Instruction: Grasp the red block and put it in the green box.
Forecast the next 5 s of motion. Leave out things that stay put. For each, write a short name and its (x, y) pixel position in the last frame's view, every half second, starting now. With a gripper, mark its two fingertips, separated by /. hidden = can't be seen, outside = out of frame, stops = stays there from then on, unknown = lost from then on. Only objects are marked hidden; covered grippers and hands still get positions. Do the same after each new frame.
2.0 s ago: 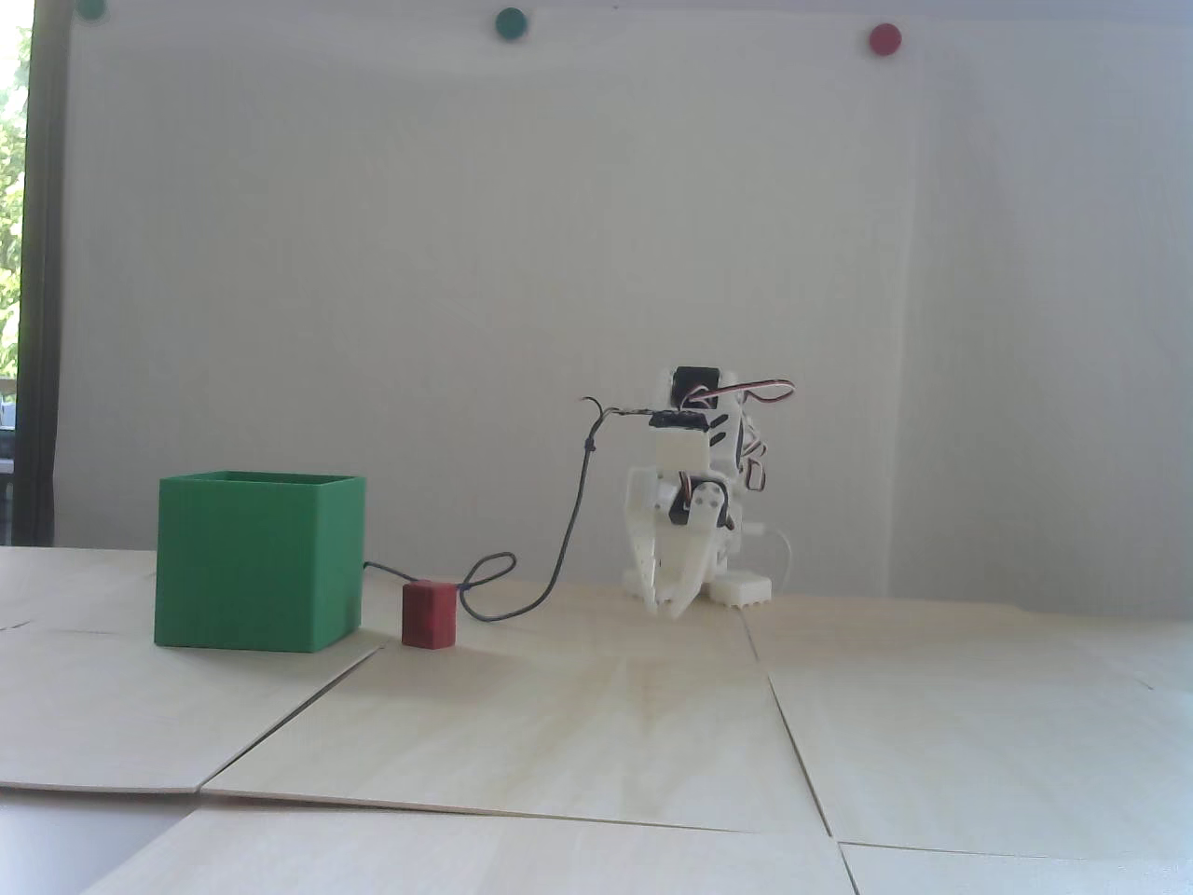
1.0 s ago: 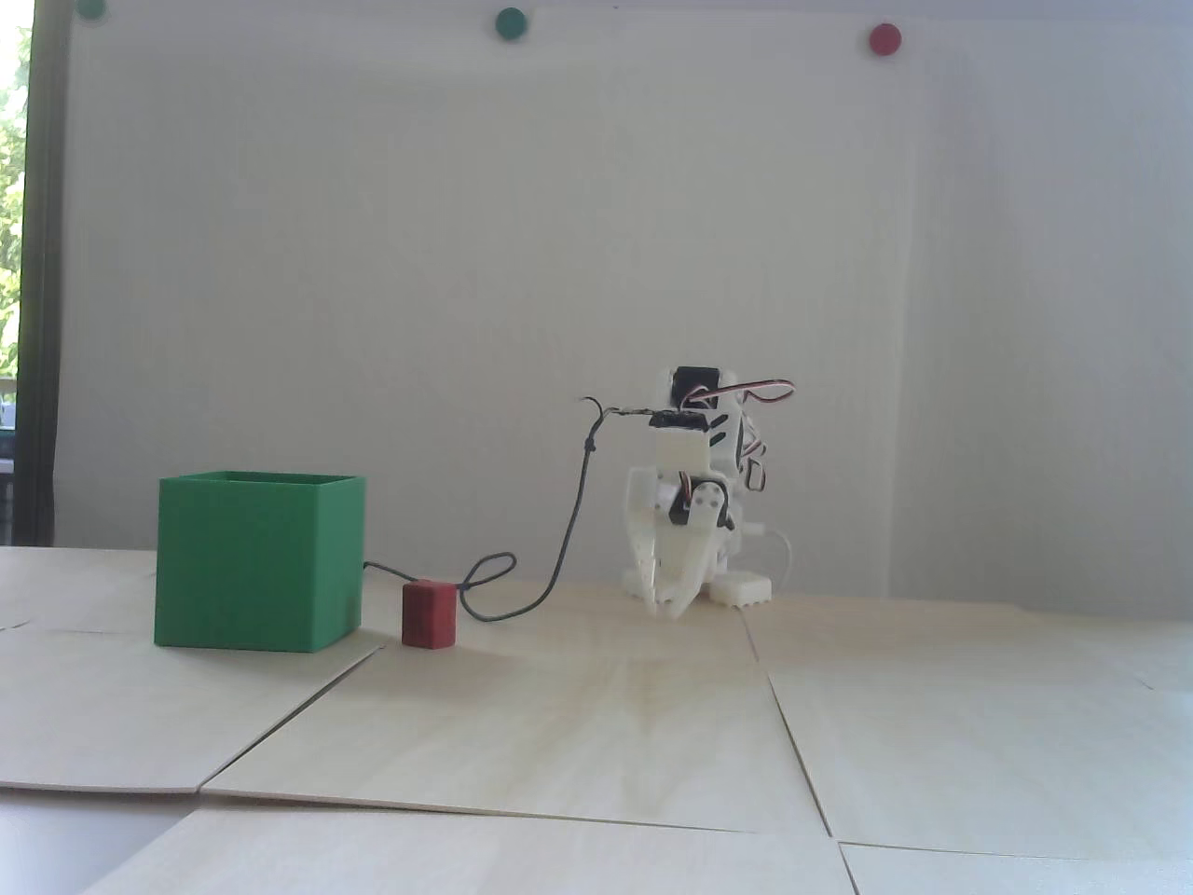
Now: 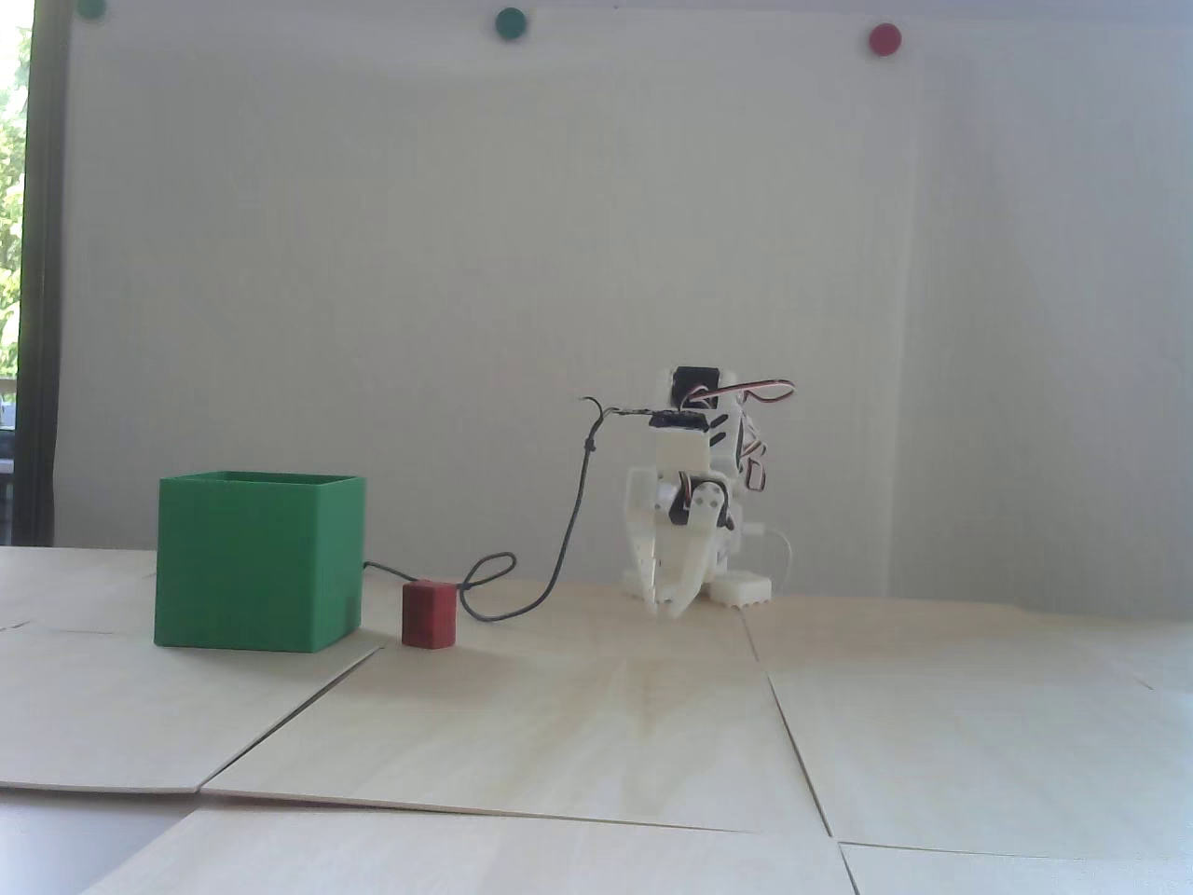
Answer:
gripper: (657, 605)/(657, 605) (657, 605)/(657, 605) (657, 605)/(657, 605) (657, 605)/(657, 605) (657, 605)/(657, 605) (657, 605)/(657, 605) (657, 605)/(657, 605) (657, 605)/(657, 605) (675, 607)/(675, 607) (676, 607)/(676, 607) (677, 587)/(677, 587)

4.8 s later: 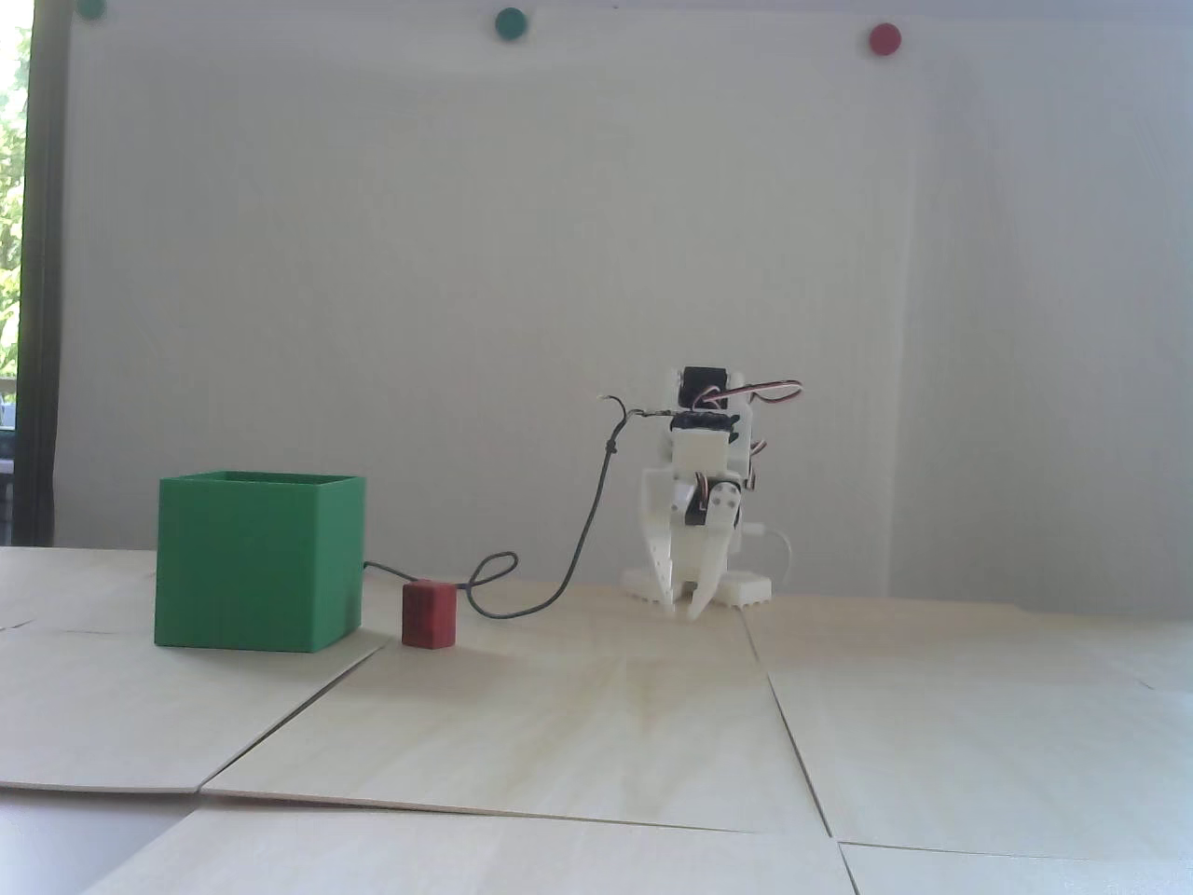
gripper: (676, 607)/(676, 607) (702, 560)/(703, 560) (704, 560)/(705, 560) (704, 560)/(705, 560) (737, 506)/(738, 506) (635, 535)/(636, 535) (483, 541)/(485, 540) (439, 554)/(441, 549) (417, 573)/(416, 576) (393, 568)/(388, 570) (408, 610)/(409, 618)

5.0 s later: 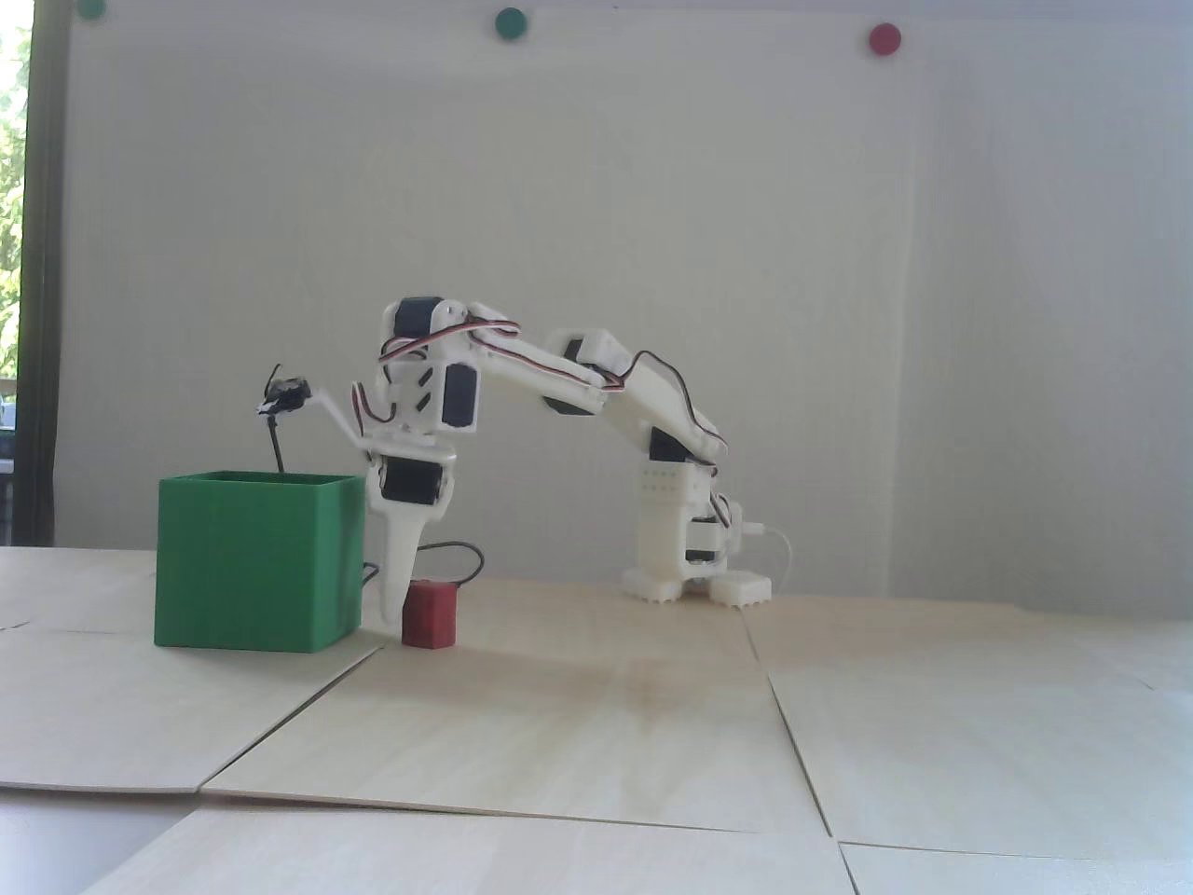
red block: (429, 613) (429, 613) (429, 613) (429, 613) (429, 613) (429, 613) (429, 613) (457, 494) (361, 317) (265, 299) (304, 365)
gripper: (408, 610)/(409, 618) (422, 620)/(428, 629) (426, 621)/(435, 631) (446, 626)/(459, 636) (436, 624)/(447, 633) (430, 622)/(438, 629) (431, 621)/(436, 626) (472, 551)/(479, 551) (330, 297)/(336, 283) (242, 282)/(246, 270) (294, 370)/(300, 366)

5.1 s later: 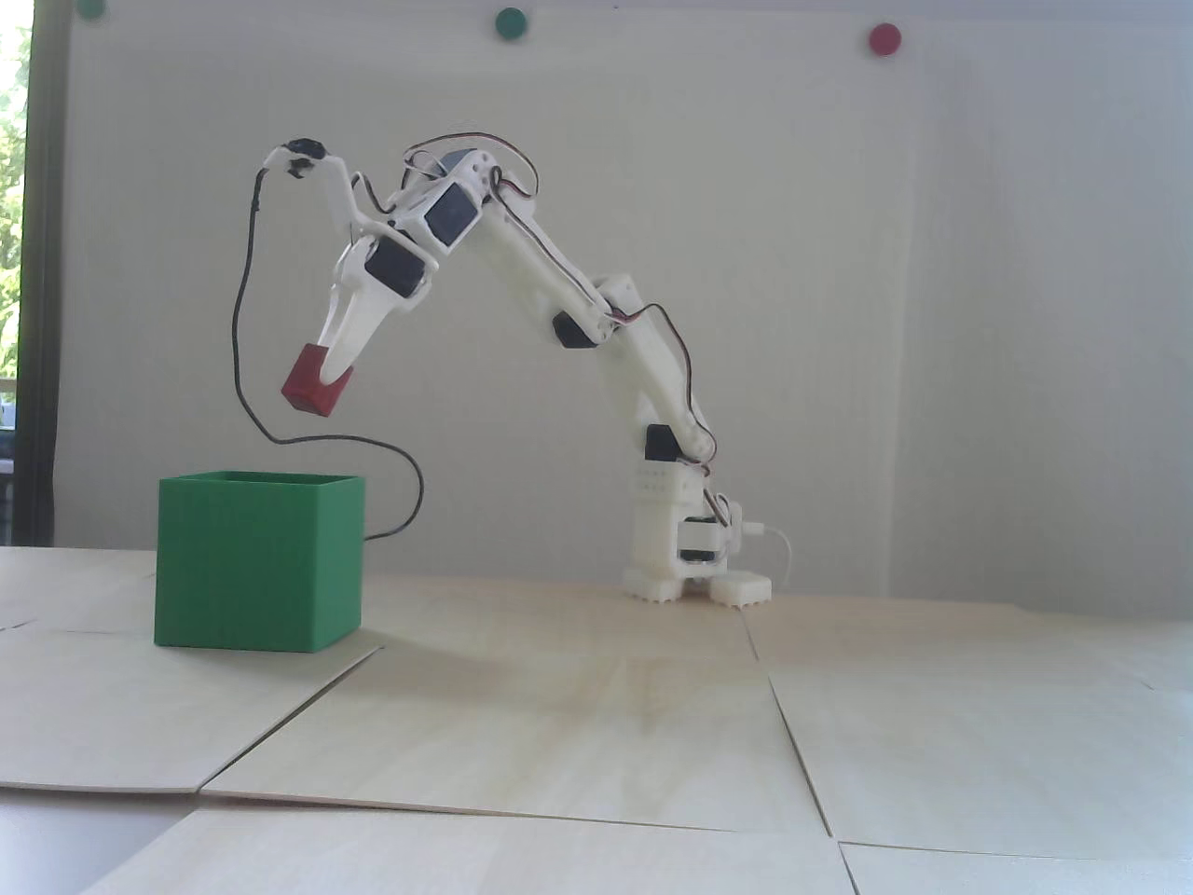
gripper: (295, 371)/(301, 367) (295, 371)/(314, 358) (297, 369)/(298, 368) (385, 360)/(386, 360) (571, 355)/(572, 355) (729, 488)/(730, 488) (709, 589)/(710, 589) (701, 608)/(701, 608) stops

